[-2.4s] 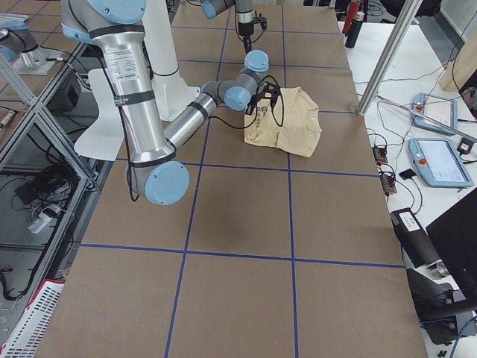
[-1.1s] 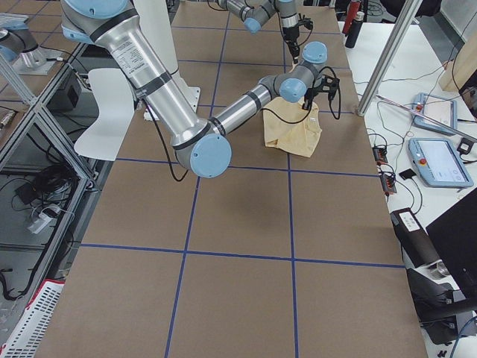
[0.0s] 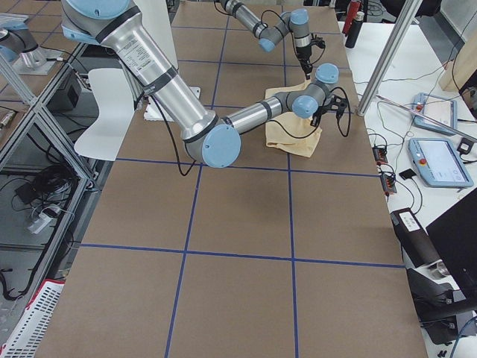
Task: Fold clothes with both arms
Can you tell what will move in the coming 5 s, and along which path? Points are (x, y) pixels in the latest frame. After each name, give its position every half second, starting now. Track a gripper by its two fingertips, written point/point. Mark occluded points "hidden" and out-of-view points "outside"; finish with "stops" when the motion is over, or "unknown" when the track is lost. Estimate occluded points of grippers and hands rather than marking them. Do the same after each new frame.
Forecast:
robot's right gripper: (314, 125)/(314, 125) (311, 130)/(311, 130) (311, 135)/(311, 135) (314, 138)/(314, 138) (319, 137)/(319, 137) (320, 139)/(320, 139) (318, 137)/(318, 137) (318, 137)/(318, 138) (317, 133)/(315, 145) (299, 130)/(297, 146) (281, 133)/(278, 149)

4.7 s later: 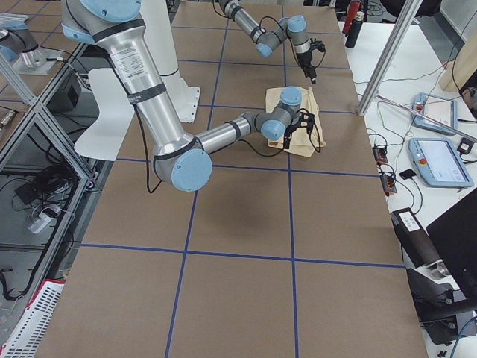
pale yellow shirt: (294, 122) (294, 122) (294, 122) (294, 122) (290, 123) (273, 129) (256, 134) (242, 136) (232, 135) (225, 135) (225, 135)
robot's left gripper: (308, 77)/(313, 84) (307, 77)/(313, 84) (307, 77)/(313, 84) (307, 77)/(313, 84) (307, 77)/(313, 83) (307, 77)/(313, 83) (306, 77)/(312, 83) (305, 75)/(310, 81) (302, 75)/(308, 81) (286, 75)/(290, 79) (254, 87)/(259, 91)
robot's right gripper: (288, 132)/(286, 148) (276, 135)/(273, 150) (273, 136)/(271, 149) (272, 139)/(270, 147) (269, 143)/(269, 144) (256, 142)/(255, 143) (227, 135)/(227, 136) (197, 124)/(197, 125) (198, 119)/(193, 126) (228, 108)/(220, 122) (257, 100)/(250, 115)

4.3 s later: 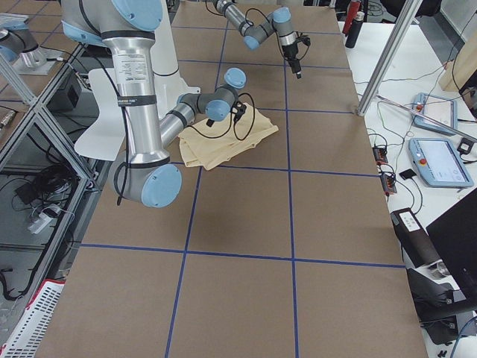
robot's left gripper: (295, 73)/(299, 78) (264, 83)/(268, 87) (242, 95)/(247, 99) (242, 101)/(246, 105) (242, 102)/(246, 106) stops
robot's right gripper: (217, 113)/(209, 125) (250, 101)/(242, 117) (265, 98)/(260, 115) stops

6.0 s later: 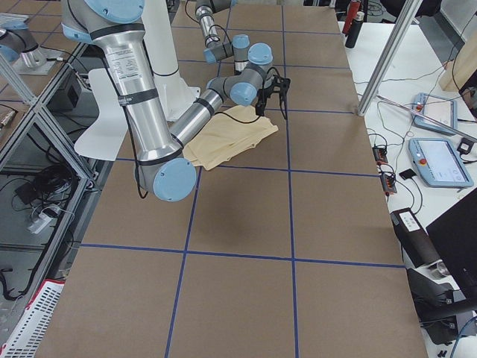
pale yellow shirt: (225, 135) (229, 133) (234, 130) (238, 127) (249, 123) (259, 118) (265, 115) stops
robot's left gripper: (246, 106)/(246, 106) (251, 103)/(251, 103) (256, 100)/(256, 100) (267, 100)/(267, 100) (282, 97)/(282, 97) (293, 95)/(293, 95) (302, 96)/(302, 96) (305, 95)/(305, 95) (304, 87)/(307, 90) (286, 67)/(289, 70) (280, 57)/(282, 58)
robot's right gripper: (268, 98)/(262, 115) (268, 99)/(262, 115) (267, 99)/(262, 116) (268, 99)/(262, 116) (268, 99)/(262, 116) (268, 99)/(262, 116) (268, 100)/(262, 117) (268, 100)/(262, 117) (264, 100)/(258, 116) (259, 100)/(254, 116) (258, 99)/(253, 115)

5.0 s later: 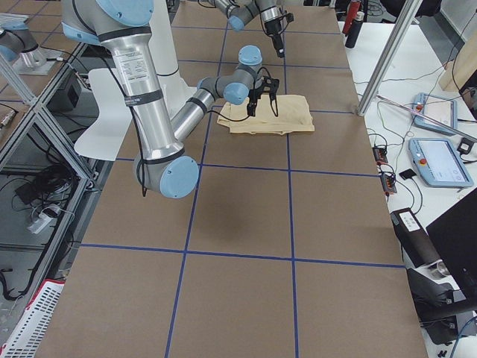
robot's left gripper: (280, 57)/(282, 58) (277, 58)/(280, 59) (257, 67)/(262, 68) (240, 85)/(247, 87) (238, 92)/(245, 95) (233, 94)/(240, 98) (230, 96)/(236, 100) (230, 97)/(235, 100) (232, 100)/(232, 100) stops

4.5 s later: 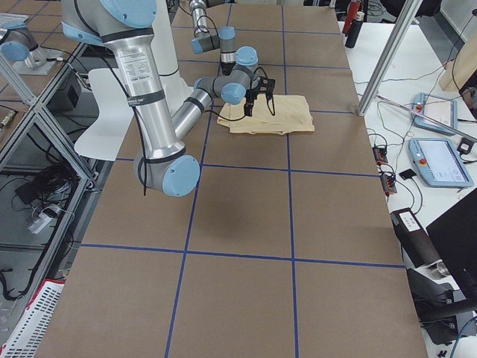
robot's right gripper: (255, 100)/(250, 116) (252, 103)/(247, 119) (245, 107)/(241, 122) (238, 109)/(234, 124) (237, 116)/(231, 129) (235, 120)/(229, 132) stops

